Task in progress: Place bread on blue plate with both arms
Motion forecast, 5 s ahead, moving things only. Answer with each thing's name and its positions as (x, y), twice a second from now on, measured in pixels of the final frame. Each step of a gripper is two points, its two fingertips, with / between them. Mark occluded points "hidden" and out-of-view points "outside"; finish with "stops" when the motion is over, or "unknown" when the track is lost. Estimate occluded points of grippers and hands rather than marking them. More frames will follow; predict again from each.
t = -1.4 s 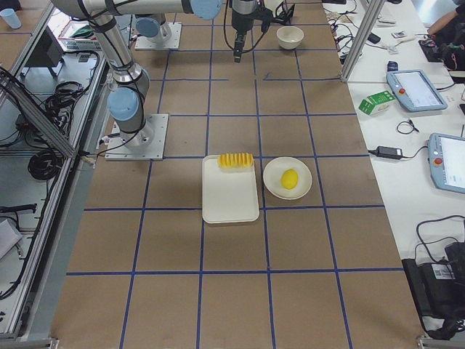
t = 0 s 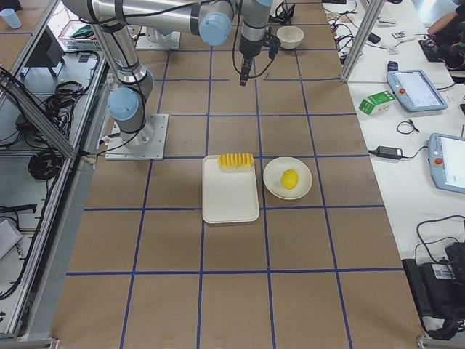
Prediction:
yellow ridged bread: (235, 160) (235, 160) (235, 160) (235, 160) (235, 160) (235, 160) (235, 160) (235, 160) (236, 157) (238, 147) (243, 130)
robot gripper: (243, 86)/(243, 81) (244, 112)/(244, 107) (245, 138)/(246, 133) (246, 158)/(246, 153) (245, 161)/(245, 155) (245, 164)/(245, 158) (244, 166)/(244, 160) (243, 164)/(243, 159) (243, 160)/(243, 156) (246, 149)/(246, 144) (251, 132)/(251, 128)

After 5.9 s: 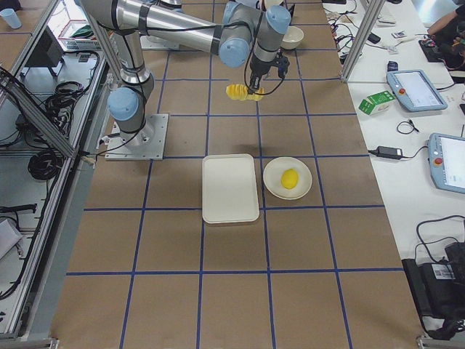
yellow ridged bread: (244, 92) (243, 88) (241, 84) (240, 81) (240, 81) (240, 81) (240, 81) (240, 81) (242, 80) (244, 78) (250, 69)
blue plate: (247, 1) hidden hidden hidden hidden hidden hidden hidden hidden (255, 66) (255, 74)
robot gripper: (251, 94)/(251, 90) (250, 90)/(250, 86) (248, 86)/(248, 82) (247, 83)/(247, 79) (247, 82)/(247, 79) (247, 82)/(247, 79) (247, 82)/(247, 79) (247, 82)/(247, 79) (249, 81)/(249, 78) (251, 79)/(251, 75) (256, 70)/(256, 66)

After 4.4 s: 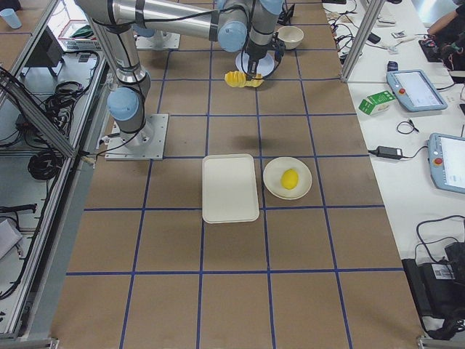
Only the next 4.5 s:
yellow ridged bread: (243, 79) (249, 71) (251, 67) (251, 67) (251, 69) (250, 72) stops
blue plate: (255, 64) (255, 72) stops
robot gripper: (250, 81)/(250, 77) (255, 72)/(255, 68) (257, 68)/(257, 64) (257, 68)/(257, 64) (257, 69)/(257, 65) (256, 70)/(256, 66) (255, 72)/(255, 68) (250, 69)/(250, 65) (245, 67)/(245, 62) (242, 65)/(243, 61)

